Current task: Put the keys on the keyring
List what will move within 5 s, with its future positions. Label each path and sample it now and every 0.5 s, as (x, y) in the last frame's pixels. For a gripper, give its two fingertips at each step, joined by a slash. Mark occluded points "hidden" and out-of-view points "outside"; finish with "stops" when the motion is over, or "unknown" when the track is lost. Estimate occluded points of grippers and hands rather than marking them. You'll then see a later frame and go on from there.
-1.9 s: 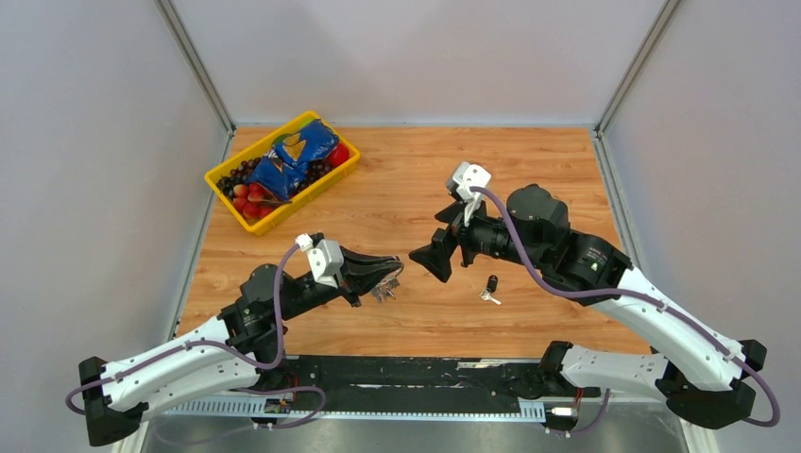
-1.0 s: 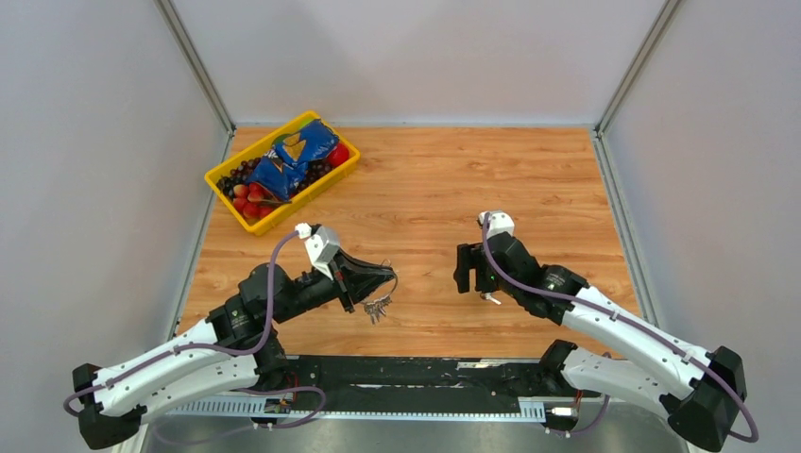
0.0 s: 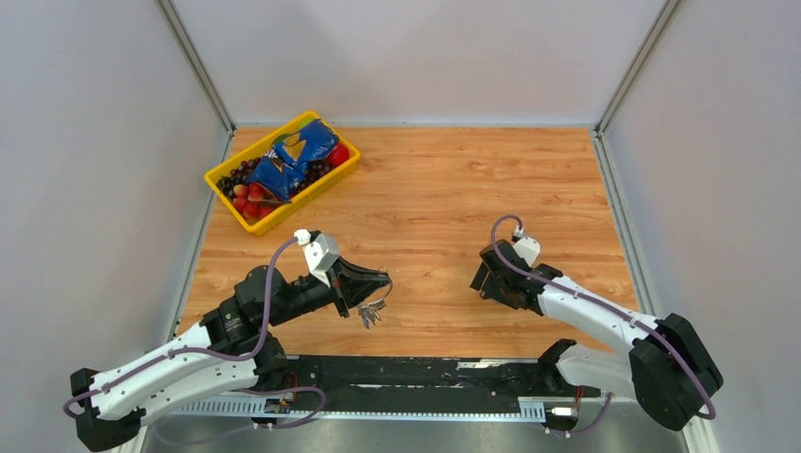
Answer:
key with black tag: hidden (491, 289) (487, 289) (476, 277) (473, 290) (473, 298) hidden hidden hidden hidden hidden
robot's right gripper: (476, 283)/(500, 295) (480, 283)/(491, 289) (478, 283)/(478, 283) (475, 271)/(476, 271) (474, 292)/(484, 295) (469, 282)/(485, 285) (453, 294)/(466, 289) (441, 285)/(457, 267) (445, 302)/(452, 281) (457, 307)/(461, 286) (467, 312)/(470, 292)

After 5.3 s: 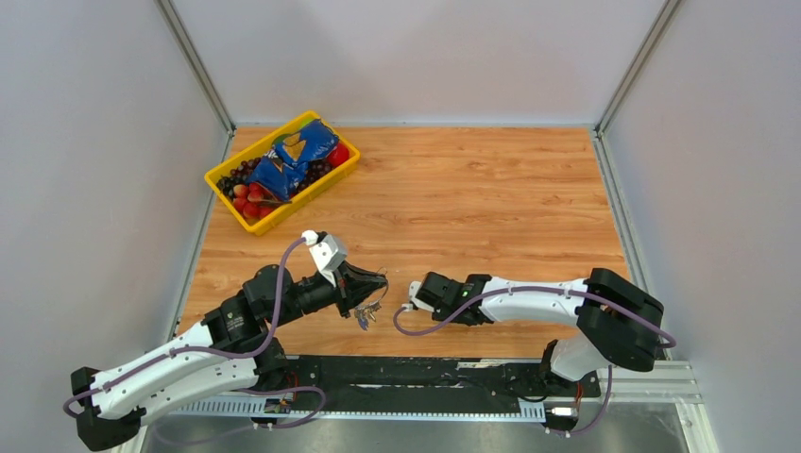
keyring with bunch of keys: (370, 303) (370, 303) (370, 301) (372, 297) (378, 289) (376, 284) (373, 288) stops
key with black tag: hidden hidden hidden hidden (420, 290) (392, 294) (379, 294) (371, 295) stops
robot's left gripper: (387, 279)/(387, 279) (387, 279)/(387, 279) (384, 278)/(384, 278) (384, 270)/(384, 270) (390, 265)/(390, 265) (382, 264)/(382, 264) (379, 271)/(379, 271) stops
robot's right gripper: (469, 309)/(471, 294) (471, 301)/(471, 301) (460, 274)/(460, 274) (443, 271)/(443, 271) (421, 285)/(421, 285) (393, 286)/(393, 286) (379, 284)/(379, 284) (370, 281)/(370, 281) (369, 278)/(369, 278) (370, 277)/(370, 277) (368, 284)/(368, 284)

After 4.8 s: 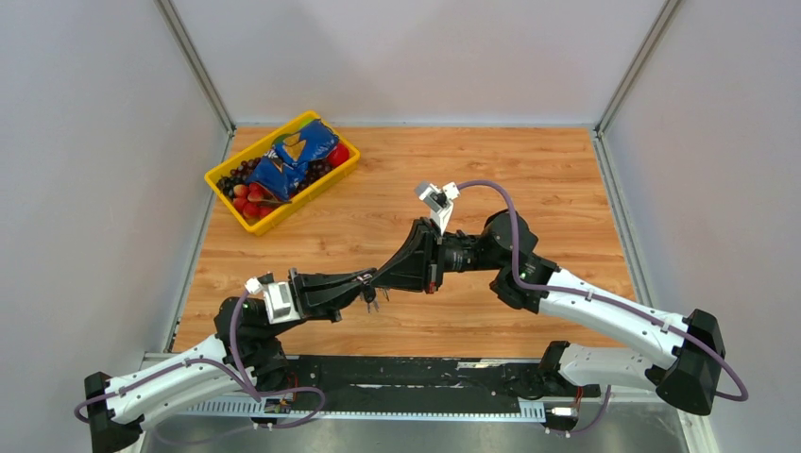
keyring with bunch of keys: (372, 289) (372, 289) (373, 292) (373, 293) (374, 293) (378, 296) (378, 289) (376, 284) (375, 284) (375, 285) (381, 270)
key with black tag: (369, 293) (367, 295) (366, 296) (365, 299) (362, 300) (376, 299) (373, 294) (375, 283) (375, 279) (380, 282) (386, 271)
robot's left gripper: (377, 272)/(377, 272) (379, 271)/(379, 271) (380, 273)/(380, 273) (381, 276)/(381, 276) (383, 277)/(383, 277) (385, 279)/(385, 279) (384, 270)/(384, 270) (384, 259)/(384, 259) (385, 257)/(385, 257) (385, 253)/(389, 260) (387, 259)/(389, 264)
robot's right gripper: (369, 281)/(369, 281) (367, 285)/(367, 285) (368, 283)/(368, 283) (366, 286)/(366, 285) (365, 287)/(364, 285) (378, 286)/(377, 277) (380, 266)/(383, 250) (371, 262)/(376, 246) (364, 260)/(365, 255) (368, 255)/(368, 255) (378, 252)/(378, 252)

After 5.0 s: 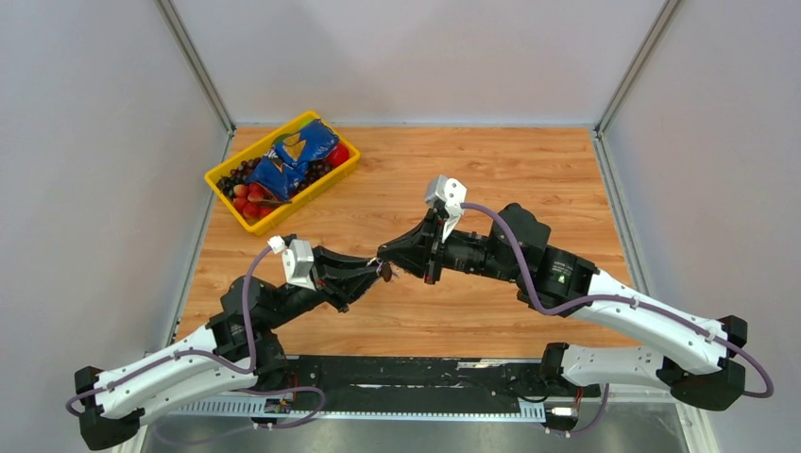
keyring with bunch of keys: (382, 269) (394, 278) (403, 267) (407, 286) (404, 296) (399, 301) (398, 288) (408, 262) (410, 257) (413, 265) (418, 267)
key with black tag: (387, 270) (394, 275) (410, 288) (412, 300) (420, 309) (409, 304) (411, 296) (421, 273) (420, 271) (421, 280) (422, 285)
robot's left gripper: (387, 260)/(389, 263) (394, 265)/(394, 265) (401, 256)/(401, 256) (406, 275)/(406, 275) (408, 286)/(408, 286) (404, 293)/(404, 293) (392, 272)/(398, 289) (353, 244)/(378, 271) (338, 239)/(367, 261) (350, 243)/(379, 264) (349, 241)/(379, 262)
robot's right gripper: (378, 252)/(378, 252) (391, 261)/(394, 254) (427, 262)/(436, 241) (421, 275)/(431, 249) (409, 292)/(412, 271) (406, 289)/(406, 289) (407, 281)/(407, 281) (414, 252)/(414, 251) (423, 245)/(423, 245) (425, 258)/(426, 257) (435, 240)/(463, 239)

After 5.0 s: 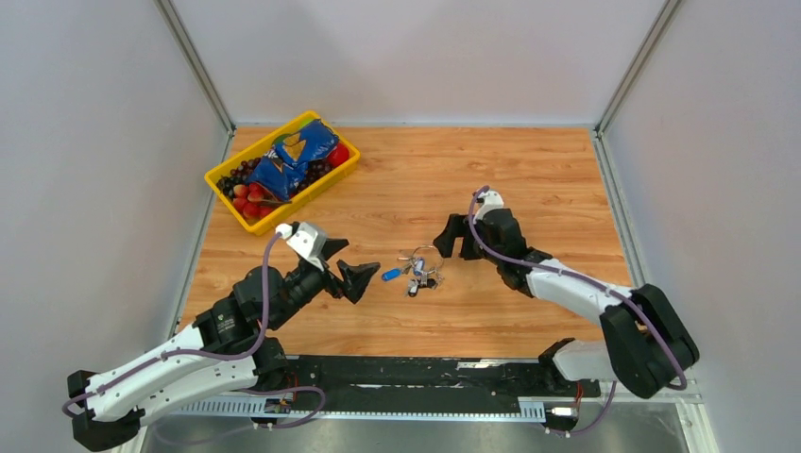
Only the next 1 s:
robot's left gripper: (349, 241)/(379, 262) (340, 228)/(374, 245) (333, 214)/(369, 231)
robot's right gripper: (435, 241)/(462, 239) (454, 202)/(489, 200) (465, 184)/(505, 183)

